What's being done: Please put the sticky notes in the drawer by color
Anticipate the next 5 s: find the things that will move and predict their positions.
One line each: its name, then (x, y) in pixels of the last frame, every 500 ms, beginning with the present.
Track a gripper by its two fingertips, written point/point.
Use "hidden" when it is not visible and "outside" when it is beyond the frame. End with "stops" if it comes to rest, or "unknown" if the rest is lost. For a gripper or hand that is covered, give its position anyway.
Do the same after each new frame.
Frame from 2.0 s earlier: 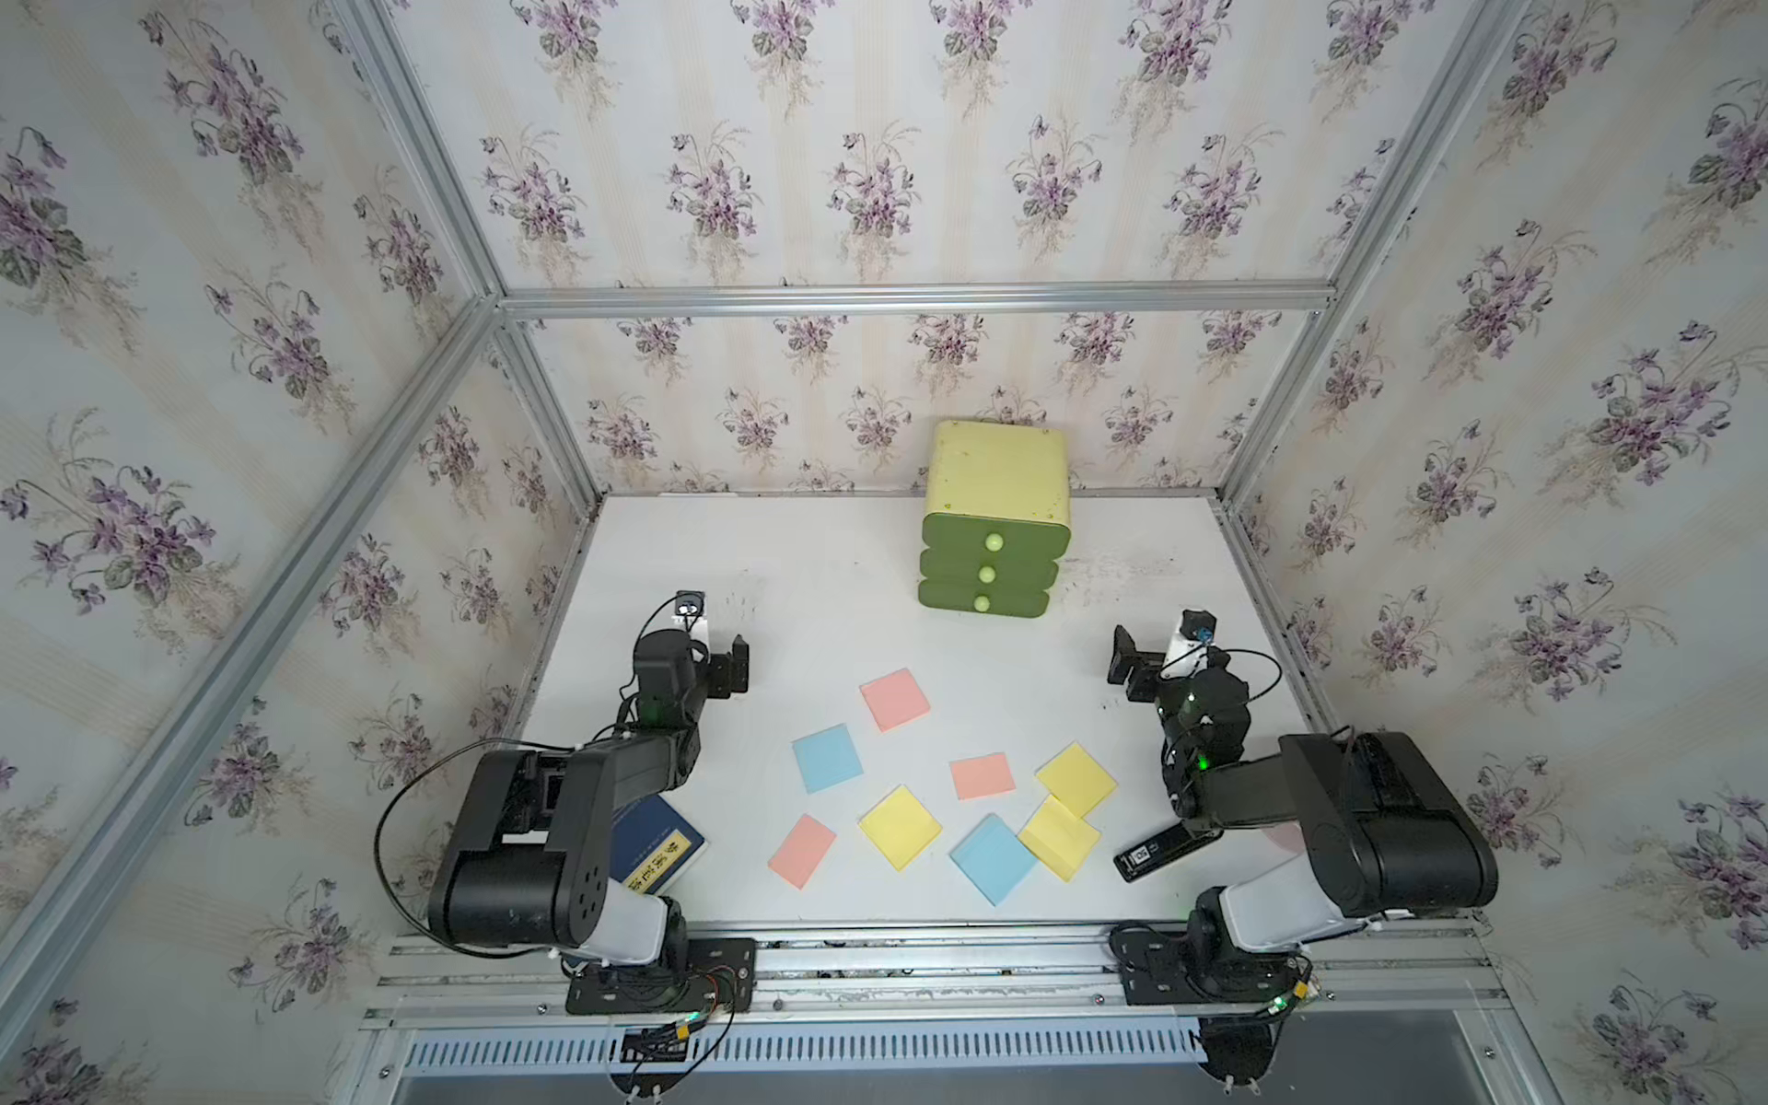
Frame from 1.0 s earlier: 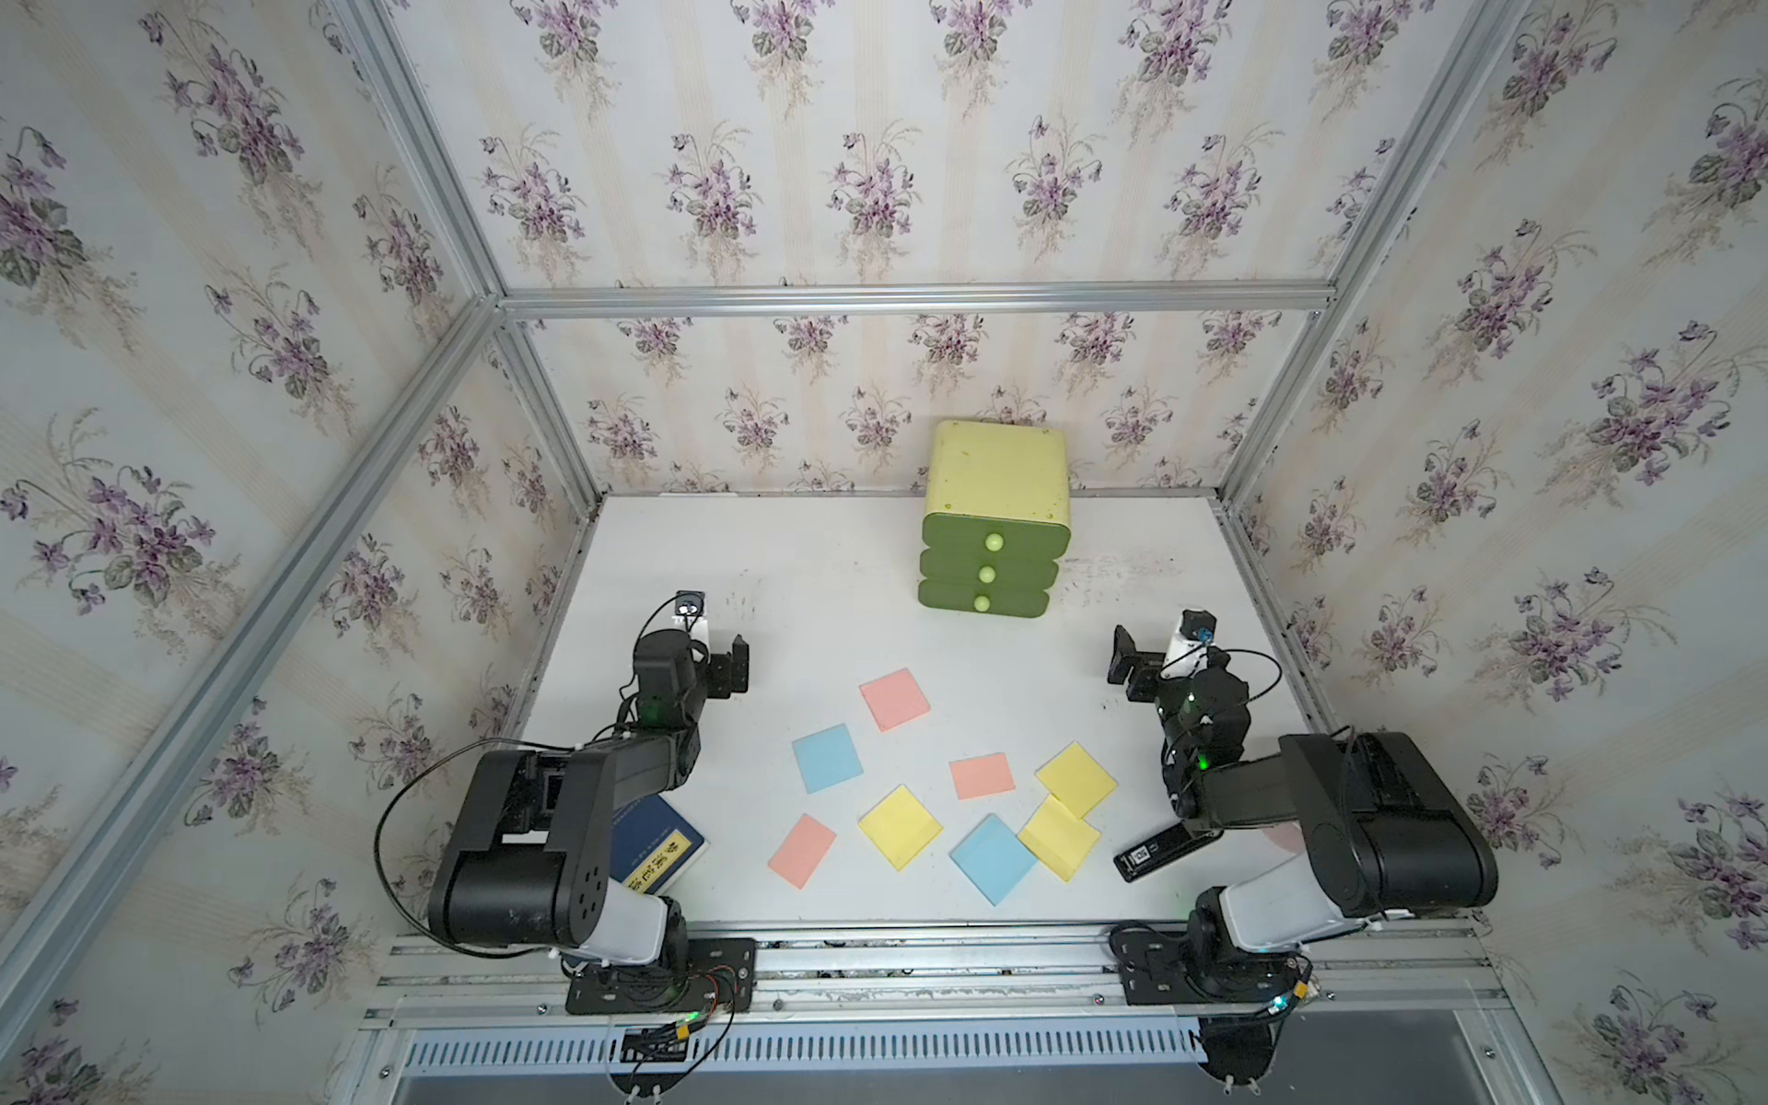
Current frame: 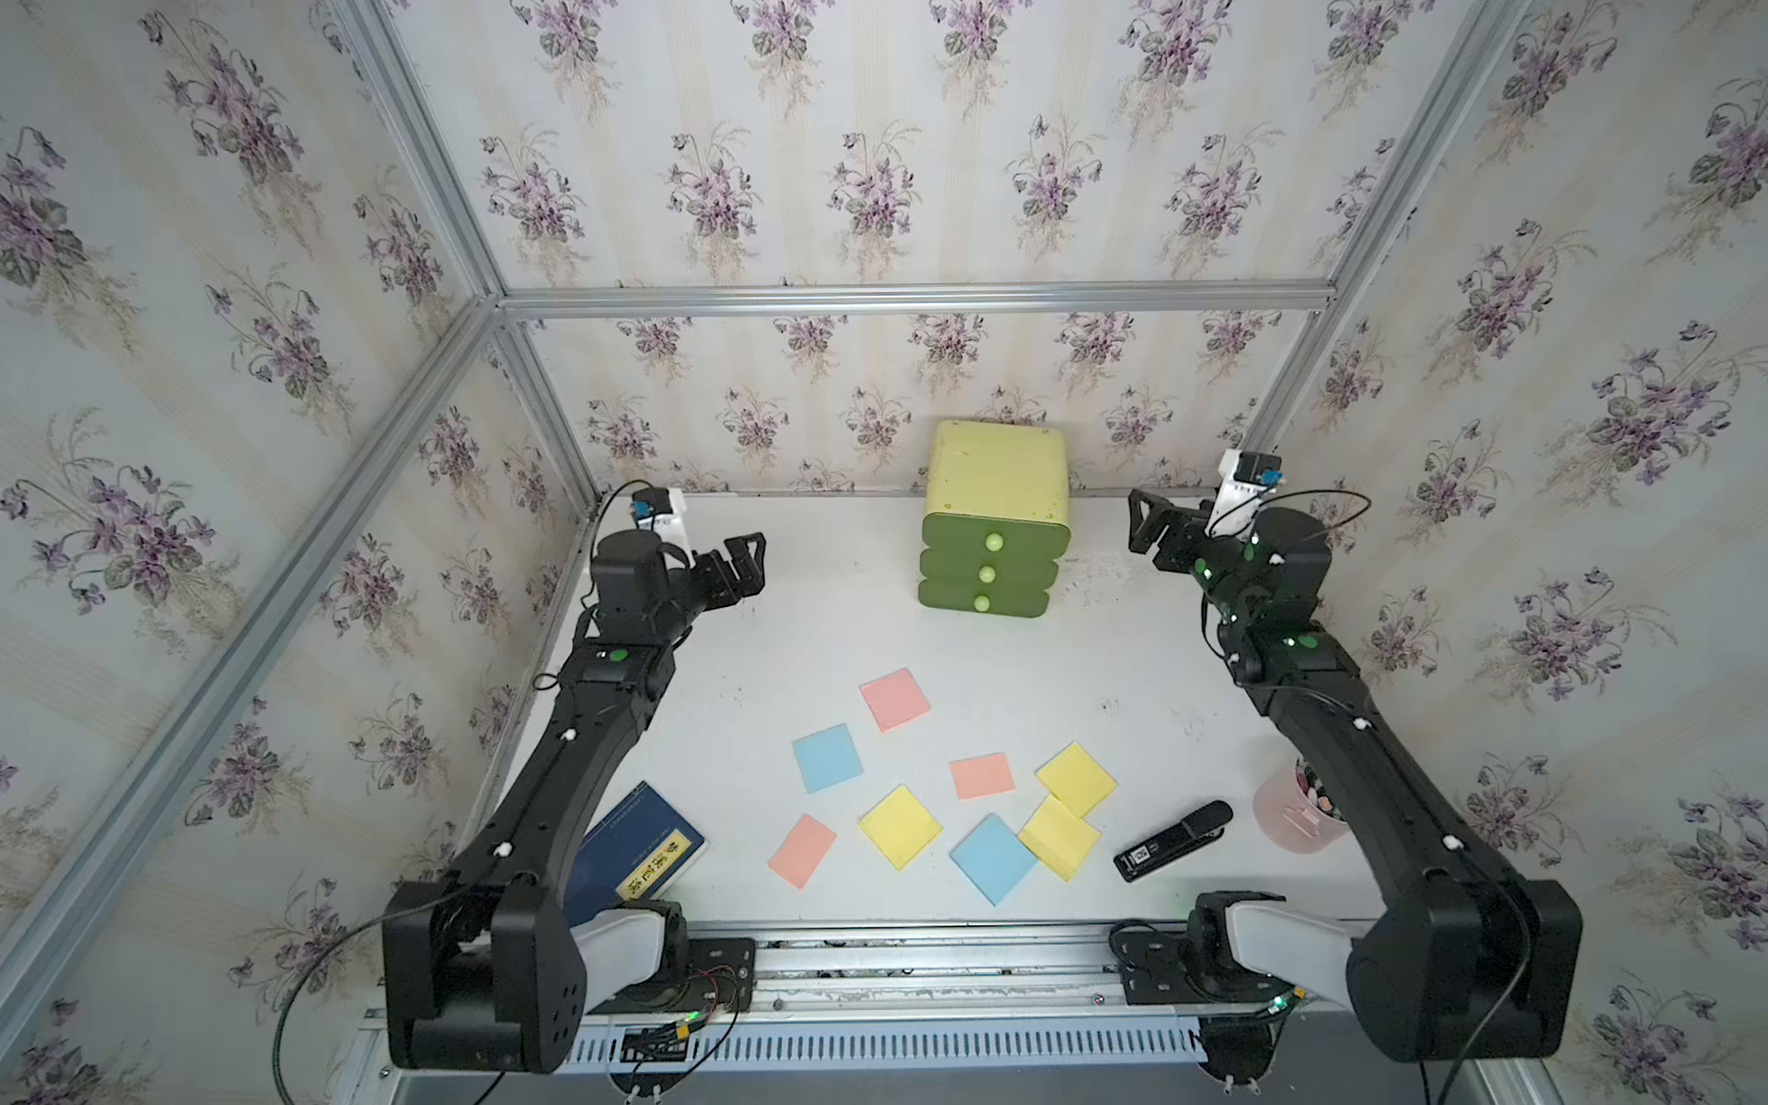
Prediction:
yellow-green drawer cabinet: (994, 517) (994, 517) (994, 517) (990, 523) (981, 542) (973, 556) stops
green drawer with knob: (994, 514) (994, 514) (994, 514) (991, 520) (983, 539) (973, 553) stops
robot's left gripper: (701, 554)/(762, 539) (838, 486)/(883, 469) (915, 488)/(953, 473) (926, 497)/(953, 487) (914, 519)/(937, 512) (906, 529)/(933, 521) (886, 509)/(929, 493) (891, 590)/(918, 563) (949, 625)/(964, 598) (971, 612)/(981, 590) (966, 595)/(974, 579)
robot's right gripper: (1135, 494)/(1201, 504) (1071, 455)/(1116, 473) (1038, 468)/(1075, 486) (1024, 478)/(1056, 491) (1011, 501)/(1046, 511) (1006, 513)/(1042, 524) (1025, 495)/(1066, 507) (1016, 475)/(1052, 485) stops

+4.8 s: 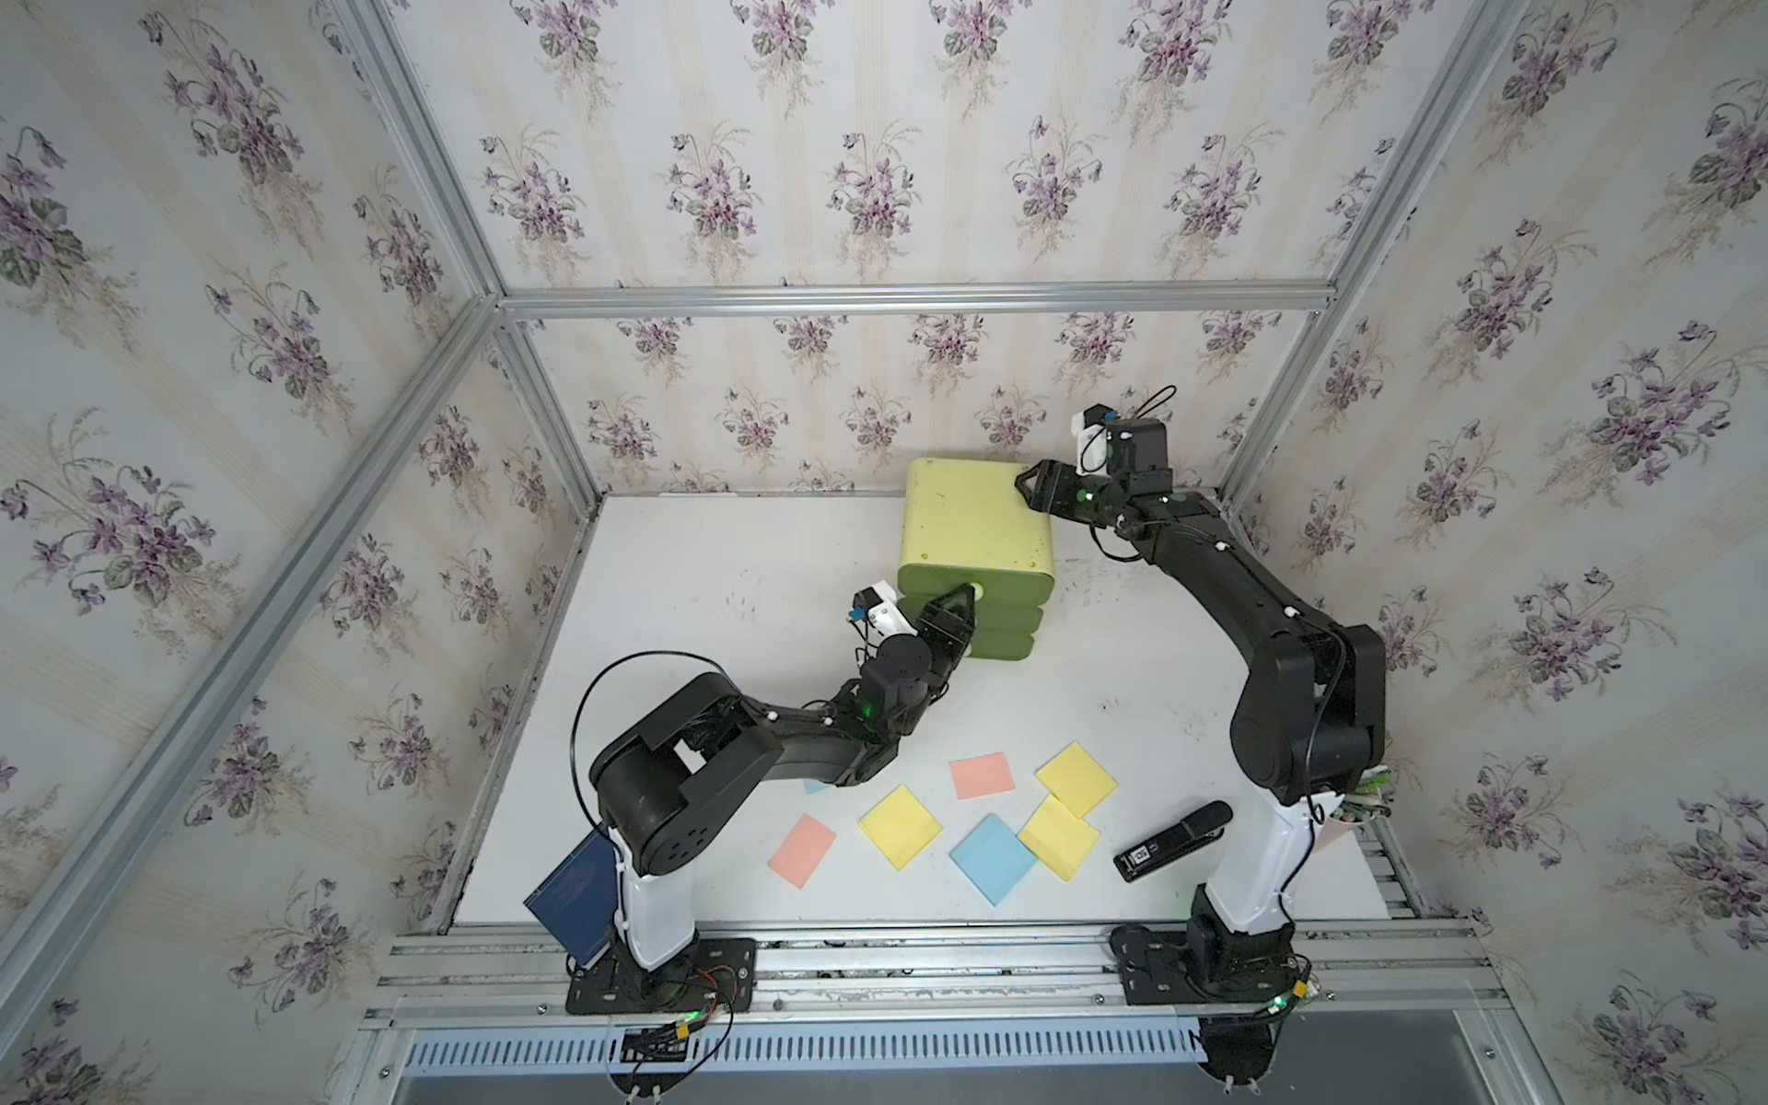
green drawer with knob: (975, 558) (974, 555) (972, 555) (975, 575) (979, 603) stops
robot's left gripper: (963, 604)/(971, 588) (969, 592)/(976, 578) (969, 585)/(973, 578) (973, 614)/(976, 607) (978, 658)/(982, 651) (973, 680)/(987, 659) (948, 697)/(979, 668) (841, 757)/(910, 749) (852, 756)/(924, 763) (831, 748)/(900, 744) (856, 738)/(924, 741)
robot's right gripper: (1018, 482)/(1052, 492) (1017, 484)/(1052, 493) (1017, 483)/(1052, 492) (1013, 479)/(1047, 488) (1013, 478)/(1047, 488) (1017, 479)/(1055, 491) (1017, 461)/(1064, 480) (1072, 536)/(1126, 555) (1060, 694)/(1104, 701) (991, 775)/(1041, 767) (1008, 772)/(1056, 765)

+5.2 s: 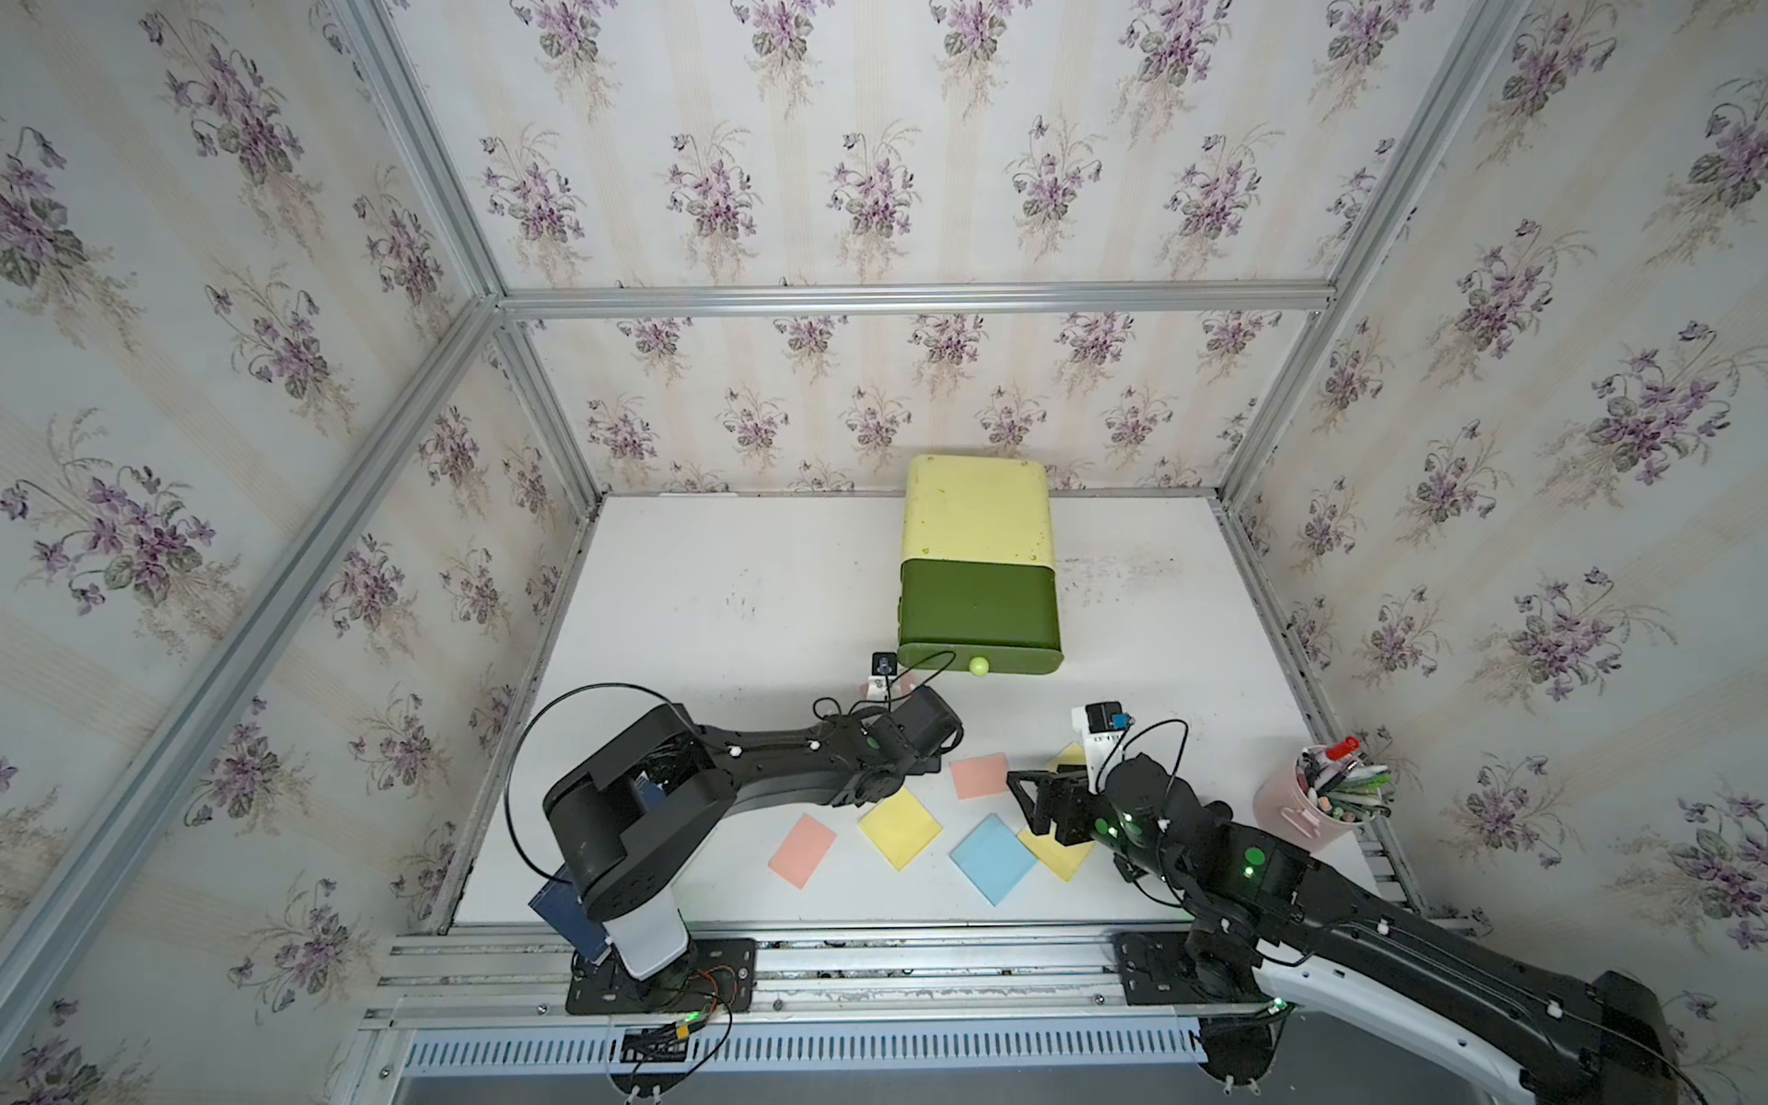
robot's left gripper: (854, 731)/(921, 733) (872, 721)/(937, 722) (826, 724)/(890, 716) (837, 720)/(903, 713) (839, 712)/(903, 704) (815, 713)/(877, 702) (800, 714)/(865, 701) (797, 698)/(861, 689) (804, 693)/(868, 690) stops

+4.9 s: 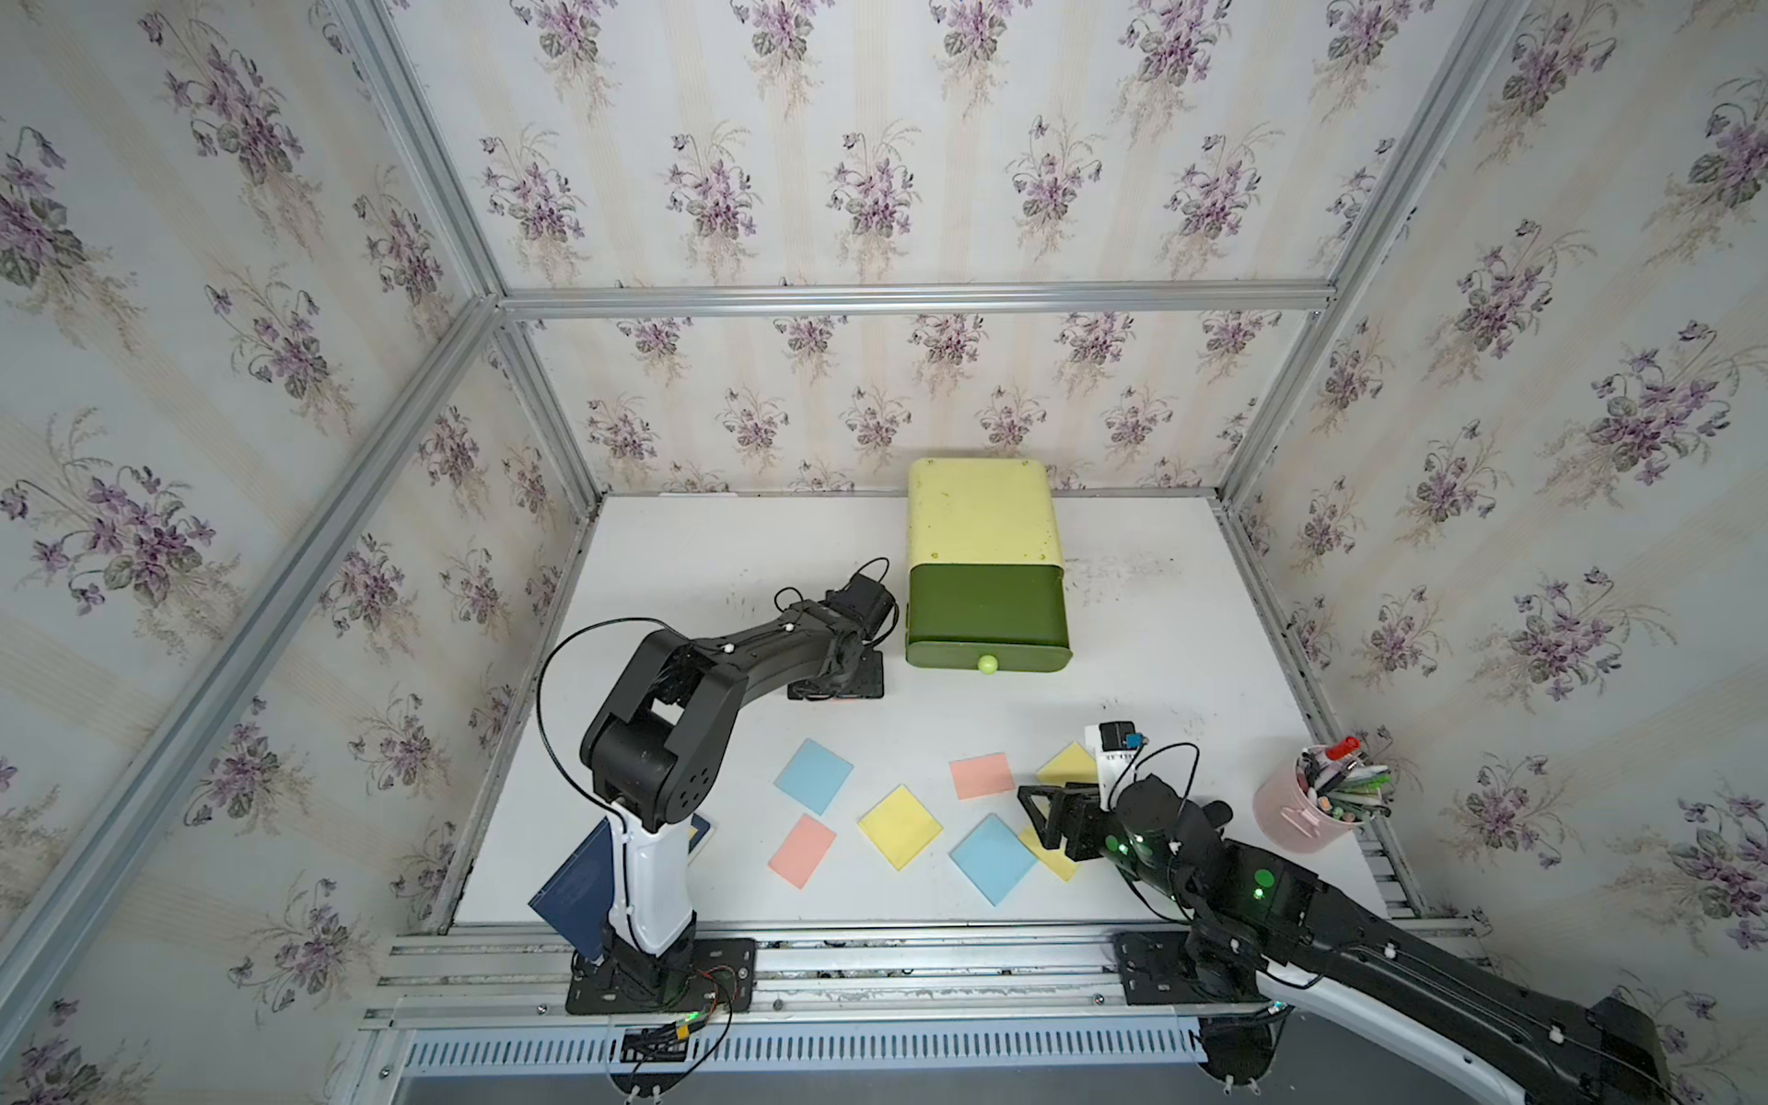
robot's left gripper: (807, 689)/(863, 688) (812, 684)/(850, 684) (802, 686)/(840, 685) (821, 648)/(865, 650) (895, 628)/(942, 637) (925, 612)/(971, 622) (919, 611)/(966, 620) (920, 608)/(971, 617) (919, 608)/(983, 617) (913, 601)/(984, 608) (818, 707)/(888, 705)
robot's right gripper: (1021, 792)/(1066, 788) (1019, 788)/(1064, 785) (1015, 769)/(1060, 765) (1025, 740)/(1073, 733) (1048, 730)/(1097, 726) (1054, 740)/(1101, 737) (1054, 740)/(1102, 737) (1054, 742)/(1101, 738) (1053, 742)/(1101, 739) (1039, 747)/(1088, 738) (972, 749)/(1014, 703)

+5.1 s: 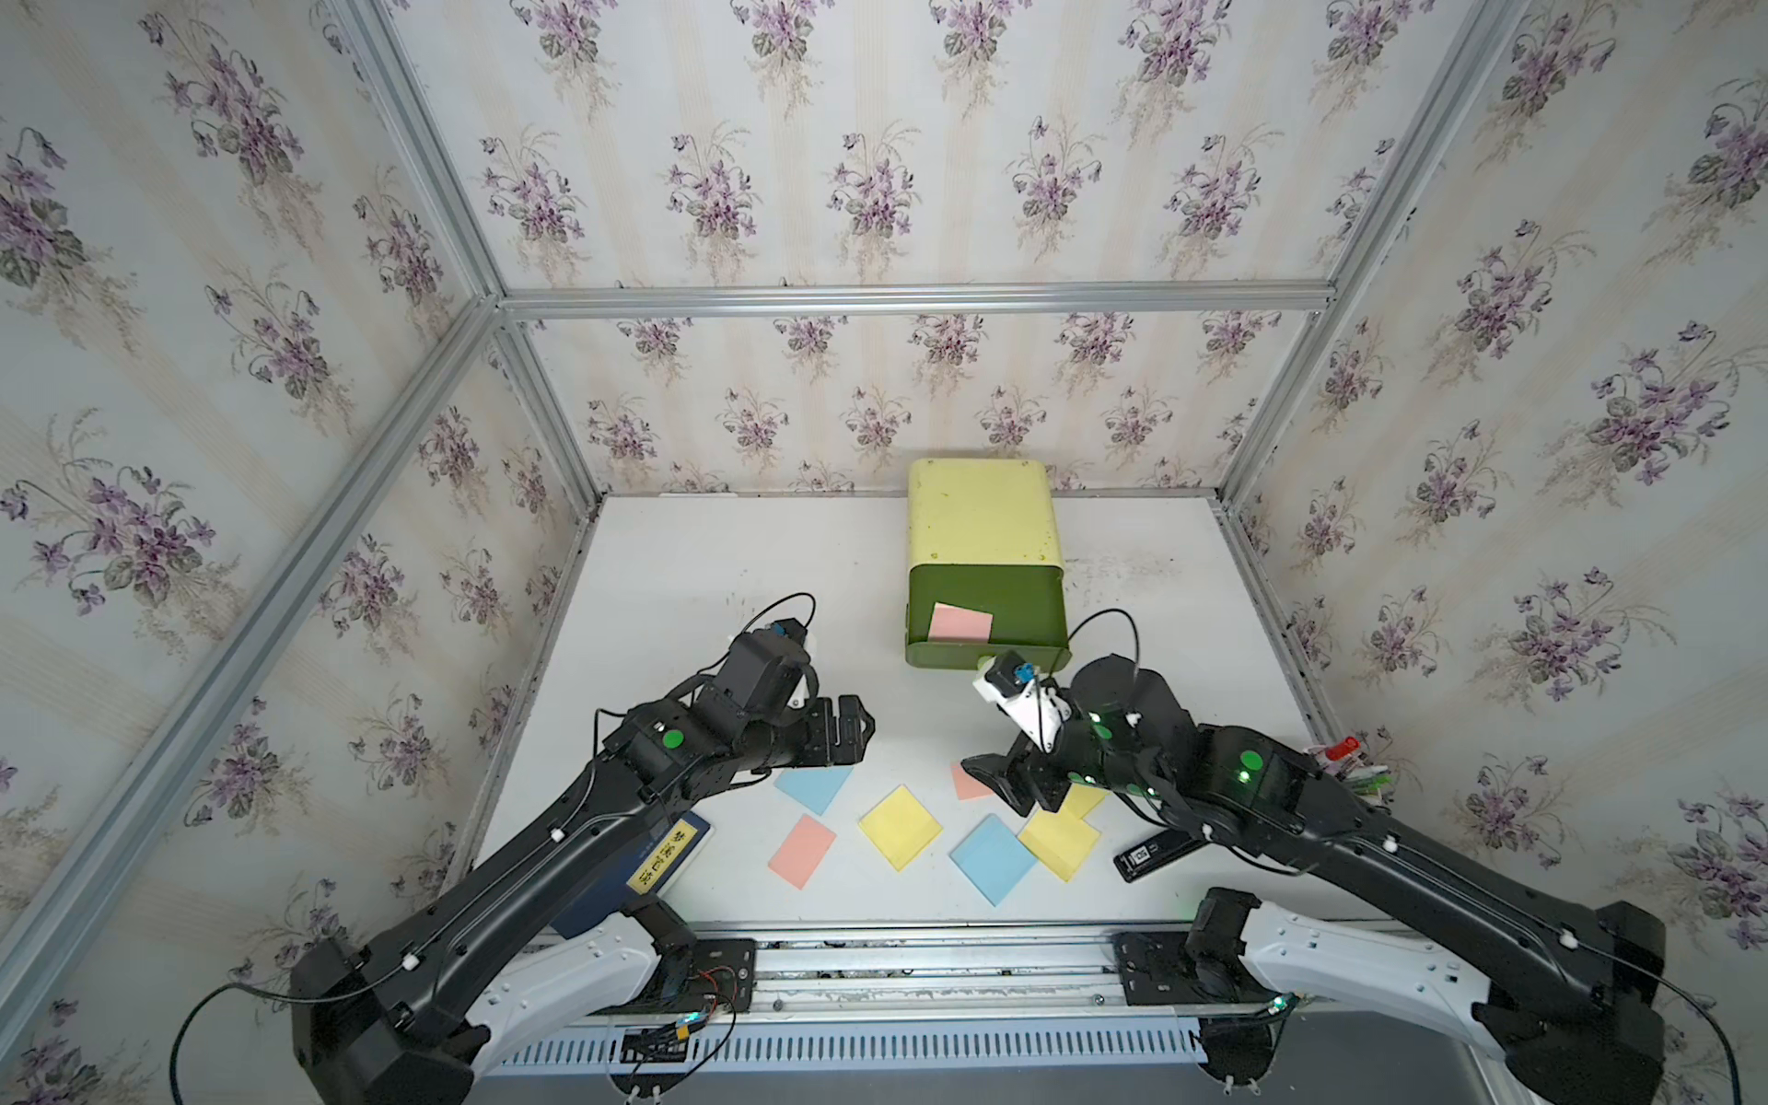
robot's left gripper: (805, 730)/(874, 725) (787, 762)/(854, 755) (805, 763)/(868, 759) stops
robot's right gripper: (965, 763)/(1000, 708) (986, 825)/(991, 763) (980, 792)/(981, 743) (978, 799)/(979, 749) (976, 791)/(977, 752) (957, 802)/(959, 774) (933, 792)/(946, 742) (954, 802)/(970, 747) (950, 801)/(963, 753) stops

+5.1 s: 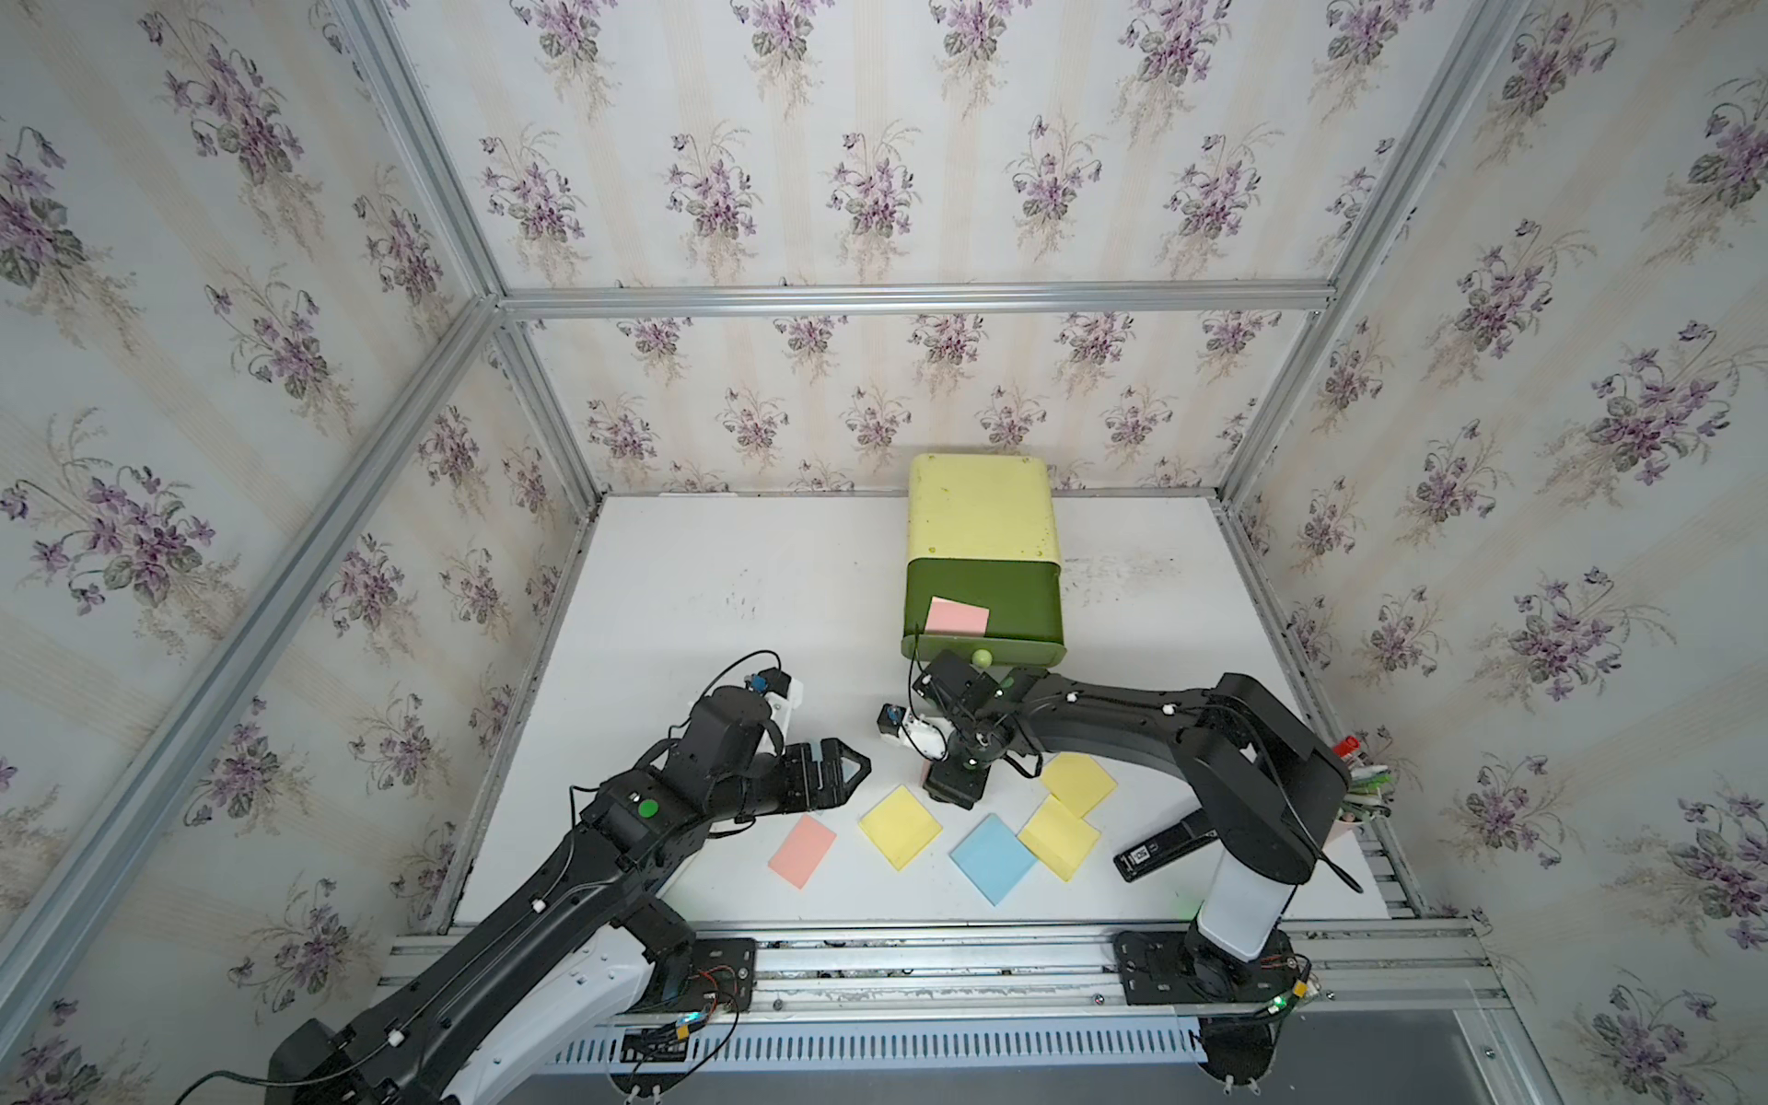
rectangular pink sticky note: hidden hidden (945, 773) (970, 762) (965, 714) (980, 645) hidden hidden hidden hidden hidden
robot's left gripper: (812, 776)/(869, 767) (813, 775)/(870, 767) (814, 774)/(871, 766) (817, 771)/(875, 762) (818, 736)/(877, 730) (838, 713)/(899, 706) (853, 676)/(914, 672) stops
robot's right gripper: (942, 803)/(956, 760) (952, 808)/(965, 768) (951, 802)/(960, 775) (966, 784)/(976, 757) (962, 735)/(974, 707) (977, 660)/(997, 624) (997, 601)/(1018, 570) stops

